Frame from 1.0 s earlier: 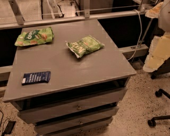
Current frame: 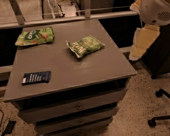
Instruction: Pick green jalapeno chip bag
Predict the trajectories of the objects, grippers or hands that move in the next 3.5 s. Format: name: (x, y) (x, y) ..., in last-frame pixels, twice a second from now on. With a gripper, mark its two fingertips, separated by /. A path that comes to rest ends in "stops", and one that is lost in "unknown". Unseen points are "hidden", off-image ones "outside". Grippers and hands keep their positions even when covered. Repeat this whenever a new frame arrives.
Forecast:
green jalapeno chip bag: (85, 46) (85, 46) (85, 46) (85, 46) (84, 46) (85, 45) (85, 44) (86, 40)
robot gripper with yellow fingers: (133, 58)/(131, 8) (114, 48)/(111, 8) (99, 43)/(97, 13) (89, 47)/(88, 23) (81, 50)/(81, 36) (81, 49)/(82, 40) (81, 48)/(82, 43) (84, 40)/(83, 37)

